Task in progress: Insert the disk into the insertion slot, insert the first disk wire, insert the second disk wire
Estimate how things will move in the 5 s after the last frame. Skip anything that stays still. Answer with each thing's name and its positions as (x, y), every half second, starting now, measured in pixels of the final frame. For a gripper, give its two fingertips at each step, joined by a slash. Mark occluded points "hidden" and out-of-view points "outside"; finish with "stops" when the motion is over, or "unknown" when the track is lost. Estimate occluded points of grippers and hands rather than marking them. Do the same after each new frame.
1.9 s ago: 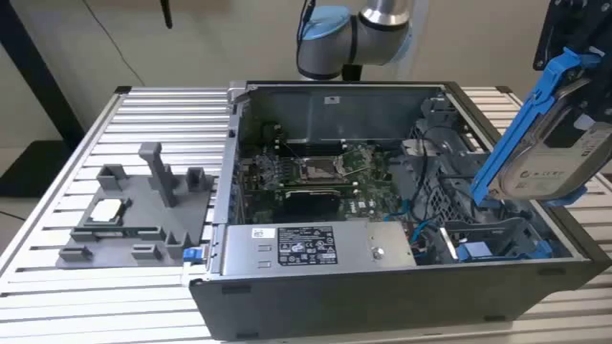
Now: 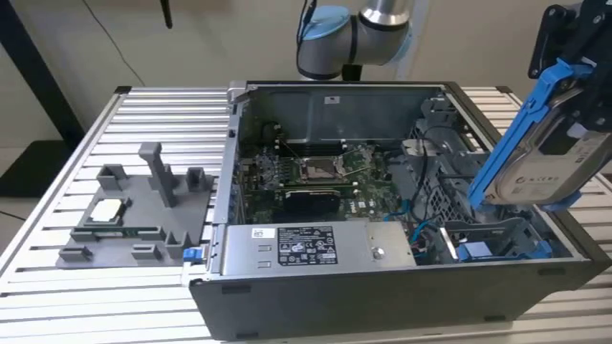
hard disk in blue caddy: (546, 143) (540, 151) (534, 159) (528, 167) (522, 174) (518, 179) (515, 184) (511, 190) (507, 195) (503, 200) (500, 205)
gripper: (534, 134)/(550, 150) (529, 142)/(545, 158) (524, 149)/(539, 165) (520, 156)/(534, 172) (516, 162)/(529, 178) (512, 167)/(525, 183) (509, 170)/(522, 186) (506, 175)/(519, 191) (503, 180)/(515, 196) (499, 186)/(510, 202) (495, 192)/(506, 208)

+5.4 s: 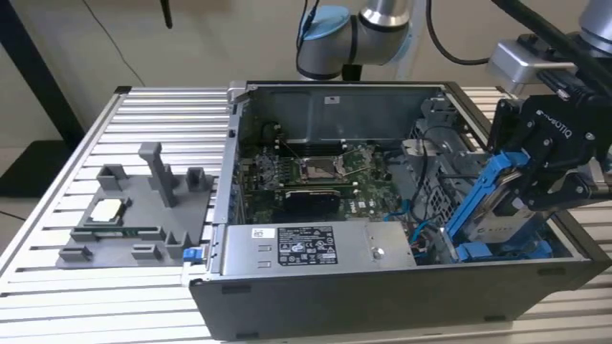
hard disk in blue caddy: (497, 209) (487, 233) (480, 250) stops
gripper: (492, 195)/(503, 212) (496, 185)/(511, 206) (496, 174)/(511, 195) (487, 163)/(500, 182) (485, 164)/(499, 183) (481, 170)/(496, 189) (481, 176)/(492, 189) (484, 180)/(489, 186) stops

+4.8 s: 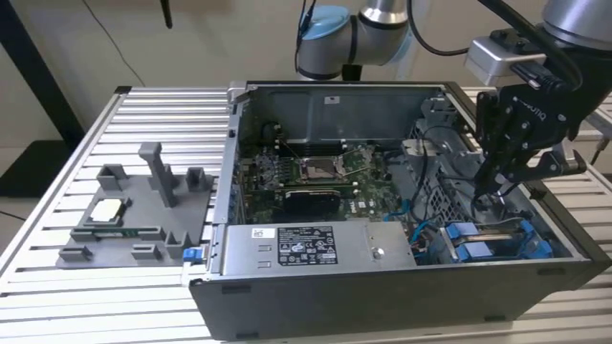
black disk power cable: (469, 181) (469, 182) (469, 183) (469, 185) (469, 189) (470, 191) (470, 194) (472, 194) (474, 195) stops
gripper: (483, 183)/(488, 189) (483, 184)/(487, 190) (482, 187)/(487, 192) (484, 192)/(488, 197) (484, 196)/(489, 202) (484, 200)/(489, 206) (484, 203)/(488, 209) (483, 205)/(488, 211) (483, 207)/(488, 213) (483, 207)/(488, 213) (490, 207)/(494, 213)

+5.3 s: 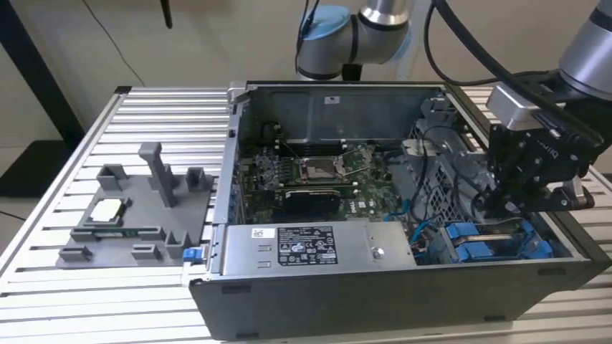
gripper: (494, 208)/(498, 214) (497, 212)/(502, 218) (507, 213)/(512, 219) (507, 216)/(512, 222) (507, 217)/(512, 223) (508, 218)/(513, 225) (507, 222)/(512, 228) (508, 222)/(512, 228) (508, 216)/(517, 227) (513, 205)/(526, 221) (513, 205)/(526, 220)

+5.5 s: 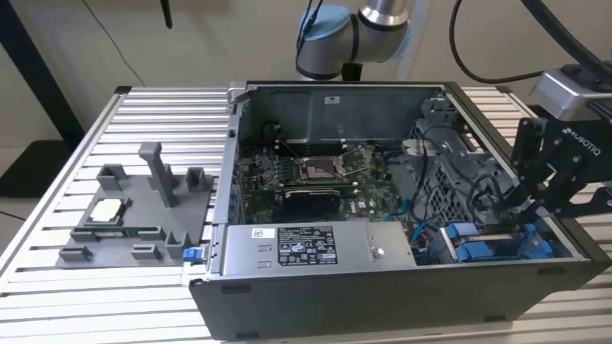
gripper: (513, 205)/(526, 220) (517, 200)/(530, 216) (525, 189)/(539, 205) (529, 185)/(543, 201) (537, 184)/(551, 200) (532, 183)/(546, 198) (530, 184)/(542, 198) (532, 187)/(539, 195) (534, 189)/(537, 193) (535, 190)/(539, 195) (540, 193)/(547, 201)

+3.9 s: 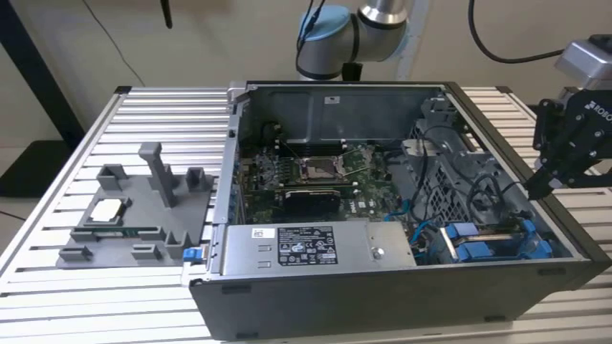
thin black disk data cable: (493, 194) (494, 195) (495, 194) (496, 193) (497, 191) (495, 188) (489, 182) (483, 176) (477, 170) (473, 170) (471, 174)
gripper: (534, 189)/(537, 193) (535, 190)/(538, 194) (538, 192)/(546, 200) (544, 198)/(547, 202) (544, 195)/(548, 199) (543, 183)/(546, 186) (536, 172)/(540, 176) (529, 163)/(533, 166) (520, 156)/(523, 160) (506, 156)/(509, 159) (502, 162)/(505, 165)

